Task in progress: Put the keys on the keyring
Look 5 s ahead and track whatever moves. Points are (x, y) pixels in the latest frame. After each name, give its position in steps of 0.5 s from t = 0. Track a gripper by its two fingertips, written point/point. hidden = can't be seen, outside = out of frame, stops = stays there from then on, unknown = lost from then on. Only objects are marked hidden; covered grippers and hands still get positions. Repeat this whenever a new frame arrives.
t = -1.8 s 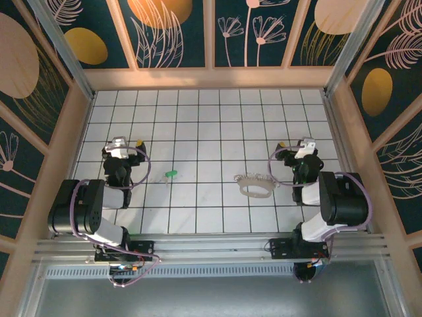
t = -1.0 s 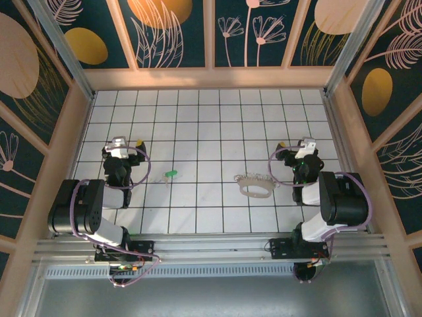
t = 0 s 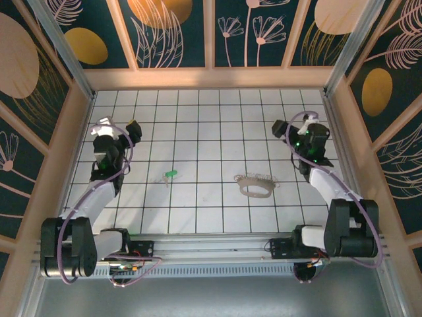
metal key holder with rings: (256, 186) (256, 186) (256, 186) (252, 184) (247, 182) (228, 169) (220, 164) stops
robot's left gripper: (110, 130)/(132, 122) (142, 132)/(162, 126) (153, 130)/(173, 126) (155, 132)/(175, 127) (156, 132)/(175, 128) (156, 132)/(176, 128) (156, 133)/(176, 129) (166, 137)/(186, 134) (177, 144)/(197, 142) (181, 141)/(201, 138) (182, 140)/(202, 138)
robot's right gripper: (277, 123)/(294, 131) (246, 161)/(261, 166) (233, 176)/(247, 180) (234, 180)/(247, 184) (225, 177)/(237, 180) (207, 166)/(218, 168) (198, 155)/(210, 158) (236, 164)/(254, 168) (243, 167)/(259, 172) (237, 169)/(250, 174) (229, 167)/(242, 171)

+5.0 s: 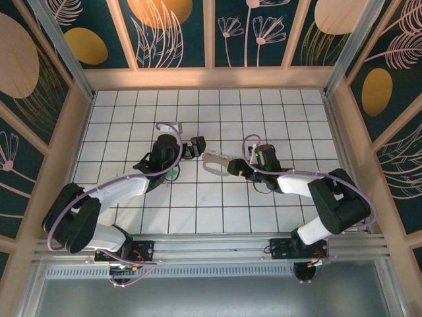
metal key holder with rings: (220, 163) (219, 163) (219, 163) (218, 162) (217, 162) (217, 162) (216, 162) (214, 160) (213, 158) stops
robot's left gripper: (182, 140)/(202, 138) (182, 140)/(202, 139) (183, 140)/(203, 139) (183, 141)/(203, 139) (183, 142)/(202, 141) (168, 142)/(190, 138) (160, 137)/(183, 133) (159, 136)/(182, 132) (160, 135)/(183, 130) (171, 138)/(193, 136) (176, 138)/(197, 136)
robot's right gripper: (229, 167)/(242, 171) (227, 165)/(240, 169) (225, 161)/(238, 165) (225, 158)/(238, 162) (229, 161)/(242, 164) (212, 162)/(224, 162) (198, 164)/(211, 165) (188, 156)/(201, 157) (191, 148)/(203, 149) (219, 170)/(233, 170) (220, 172)/(234, 171)

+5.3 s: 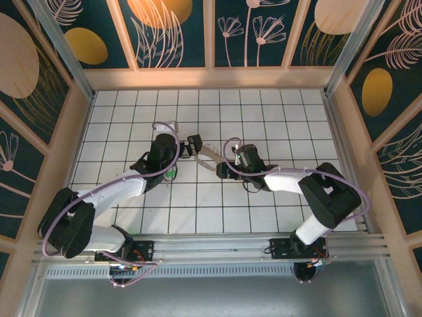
robot's right gripper: (219, 169)/(234, 169) (219, 166)/(234, 166) (218, 165)/(232, 166) (217, 167)/(231, 167) (214, 163)/(228, 163) (221, 163)/(230, 163) (224, 169)/(230, 168) (224, 167)/(230, 166) (224, 163)/(228, 162) stops

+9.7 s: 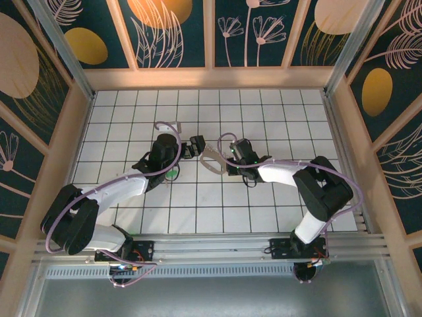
metal key holder with rings: (216, 159) (216, 159) (216, 160) (225, 154) (233, 150) (228, 153) (223, 155) (215, 168) (209, 177) (206, 181) (203, 183)
robot's left gripper: (181, 140)/(201, 138) (181, 140)/(201, 137) (182, 140)/(201, 137) (181, 137)/(201, 134) (187, 133)/(206, 134) (202, 125)/(211, 128) (208, 124)/(216, 129) (197, 126)/(209, 130) (195, 129)/(208, 133) stops
robot's right gripper: (230, 166)/(233, 165) (231, 166)/(234, 166) (233, 164)/(233, 164) (240, 134)/(240, 134) (239, 133)/(239, 133) (238, 131)/(238, 131) (233, 133)/(233, 133) (223, 148)/(223, 148) (228, 167)/(228, 167) (225, 175)/(225, 175) (223, 176)/(223, 176)

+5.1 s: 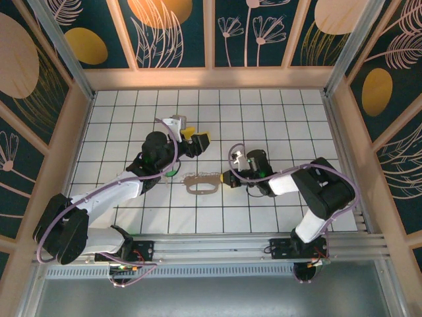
metal key holder with rings: (202, 183) (202, 184) (202, 184) (202, 184) (202, 184) (204, 181) (211, 171) (222, 159) (224, 151) (216, 152) (214, 152)
robot's left gripper: (195, 129)/(209, 133) (195, 130)/(209, 134) (195, 130)/(209, 134) (195, 130)/(209, 134) (195, 130)/(209, 134) (195, 130)/(209, 135) (194, 132)/(209, 136) (209, 130)/(218, 137) (215, 132)/(219, 137) (219, 136)/(221, 140) (220, 136)/(222, 139)
robot's right gripper: (222, 177)/(222, 177) (221, 176)/(226, 175) (222, 183)/(227, 181) (222, 184)/(226, 184) (223, 185)/(223, 185) (223, 181)/(223, 181) (228, 156)/(228, 156) (229, 141)/(229, 141) (225, 140)/(225, 140) (223, 141)/(223, 141) (222, 141)/(222, 141)

